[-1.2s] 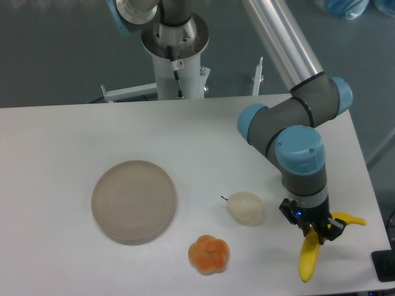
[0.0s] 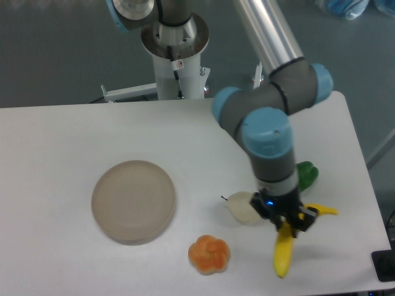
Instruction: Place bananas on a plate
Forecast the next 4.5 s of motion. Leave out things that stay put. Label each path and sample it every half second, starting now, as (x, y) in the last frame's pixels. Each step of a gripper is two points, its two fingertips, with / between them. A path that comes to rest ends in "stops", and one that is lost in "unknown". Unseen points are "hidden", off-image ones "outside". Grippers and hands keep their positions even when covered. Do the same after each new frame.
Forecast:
yellow banana: (294, 230) (229, 208) (170, 198) (130, 190) (132, 192) (134, 194) stops
gripper: (298, 236)/(284, 231) (228, 211)/(215, 208) (156, 197)/(145, 193) (130, 191)/(120, 187) (135, 193)/(126, 188) (136, 194)/(127, 188) (138, 195)/(127, 188) (144, 197)/(123, 185) (202, 196)/(170, 189) (267, 201)/(230, 193)

